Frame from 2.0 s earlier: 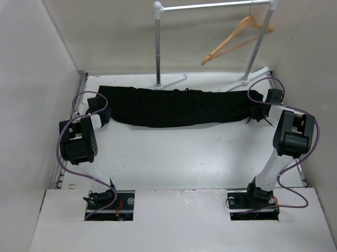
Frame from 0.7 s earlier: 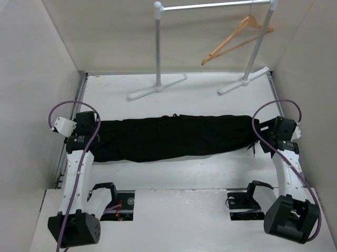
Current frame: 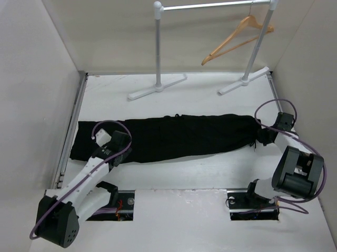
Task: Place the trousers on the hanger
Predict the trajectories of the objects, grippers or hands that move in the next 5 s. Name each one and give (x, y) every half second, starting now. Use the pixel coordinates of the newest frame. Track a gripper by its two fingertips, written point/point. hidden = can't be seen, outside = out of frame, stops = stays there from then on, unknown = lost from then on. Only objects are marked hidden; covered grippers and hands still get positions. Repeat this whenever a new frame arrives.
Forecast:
black trousers: (168, 138) (188, 135) (181, 133) (159, 137) (150, 141) (147, 142) (146, 143) (145, 144) (141, 145) stops
robot's left gripper: (119, 157)/(126, 150) (135, 158)/(143, 152) (120, 140)/(126, 132) (96, 145)/(102, 132) (109, 133)/(116, 123) (115, 158)/(121, 148) (113, 143)/(120, 134) (130, 141)/(137, 134) (109, 152)/(115, 143) (112, 136)/(119, 127) (135, 132)/(139, 129)
robot's right gripper: (256, 136)/(257, 136) (284, 102)/(284, 104) (217, 88)/(218, 89) (125, 122)/(136, 123) (167, 115)/(170, 116) (189, 151)/(193, 153) (188, 149)/(192, 150) (176, 152)/(177, 152) (176, 162)/(185, 164) (200, 87)/(201, 88) (217, 47)/(225, 53)

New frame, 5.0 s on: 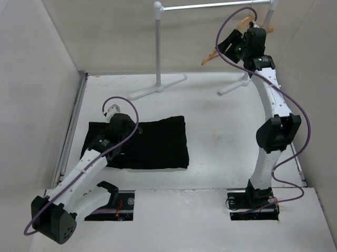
wooden hanger: (240, 38) (241, 37) (242, 34) (233, 36) (221, 58) (210, 96) (205, 118) (200, 133) (186, 144) (184, 144) (181, 143)
robot's left gripper: (135, 133)/(140, 129) (134, 134)/(141, 129) (134, 134)/(141, 129) (134, 128)/(144, 120) (150, 107)/(162, 100) (186, 101)/(201, 99) (197, 110)/(203, 110) (195, 123)/(198, 123) (180, 135)/(183, 134) (177, 137)/(179, 136) (173, 136)/(176, 135)
robot's right gripper: (217, 47)/(225, 52) (212, 46)/(219, 51) (212, 50)/(214, 52) (205, 53)/(207, 55) (199, 81)/(201, 82) (191, 126)/(194, 126) (189, 141)/(191, 141) (200, 146)/(205, 147) (193, 146)/(195, 147) (179, 134)/(185, 135) (179, 137)/(179, 137)

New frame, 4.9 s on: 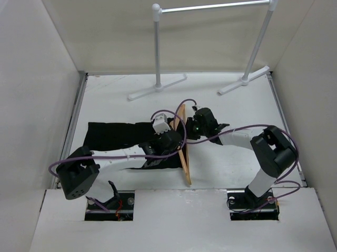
black trousers: (139, 145) (144, 136) (149, 131) (154, 129) (157, 128) (162, 127) (166, 127) (169, 128) (170, 127) (172, 106) (213, 79)
wooden hanger: (183, 143) (171, 142) (160, 141) (152, 137) (154, 133) (159, 129) (162, 129) (162, 129) (162, 124) (177, 98) (212, 62)
robot's left gripper: (175, 136)/(178, 135) (162, 135)/(164, 133) (153, 137)/(156, 136) (147, 128)/(150, 128) (150, 121)/(153, 121) (155, 118)/(158, 118) (157, 116)/(160, 116) (155, 116)/(160, 115) (142, 99)/(157, 93) (108, 98)/(120, 87) (116, 130)/(127, 121)
robot's right gripper: (179, 136)/(180, 136) (184, 128)/(184, 128) (195, 119)/(195, 119) (198, 121)/(198, 121) (198, 118)/(206, 122) (160, 148)/(167, 145) (153, 143)/(159, 142) (153, 146)/(156, 145) (157, 138)/(159, 138) (166, 117)/(167, 118) (200, 72)/(201, 73)

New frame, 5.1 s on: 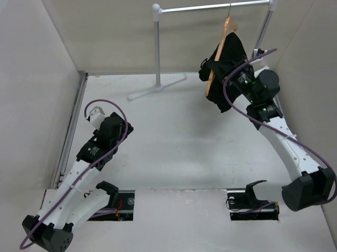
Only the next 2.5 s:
black trousers: (225, 73) (218, 71) (224, 74) (224, 66) (225, 60) (224, 63)
wooden hanger: (221, 54) (225, 47) (228, 45) (225, 41) stops
robot's left gripper: (118, 133)/(129, 124) (119, 136)/(129, 127) (119, 139)/(129, 130) (116, 139)/(126, 129) (123, 134)/(134, 125) (141, 139)/(155, 131)
robot's right gripper: (209, 61)/(209, 63) (215, 49)/(215, 52) (216, 50)/(217, 53) (217, 44)/(218, 55) (233, 65)/(234, 68) (242, 129)/(248, 137)

